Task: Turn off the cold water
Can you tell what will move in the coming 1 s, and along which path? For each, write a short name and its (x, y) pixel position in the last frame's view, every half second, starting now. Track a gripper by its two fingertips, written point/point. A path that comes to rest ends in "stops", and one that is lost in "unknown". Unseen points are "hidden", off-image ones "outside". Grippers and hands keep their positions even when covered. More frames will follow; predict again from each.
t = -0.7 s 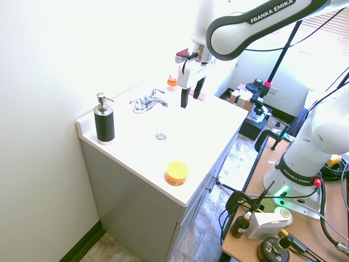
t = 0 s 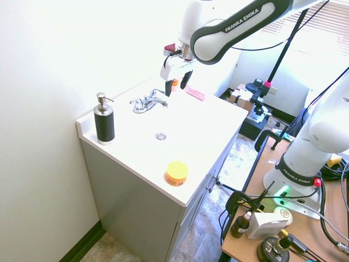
robot gripper: (167, 97)/(182, 88) (160, 94)/(174, 87) (160, 93)/(174, 85)

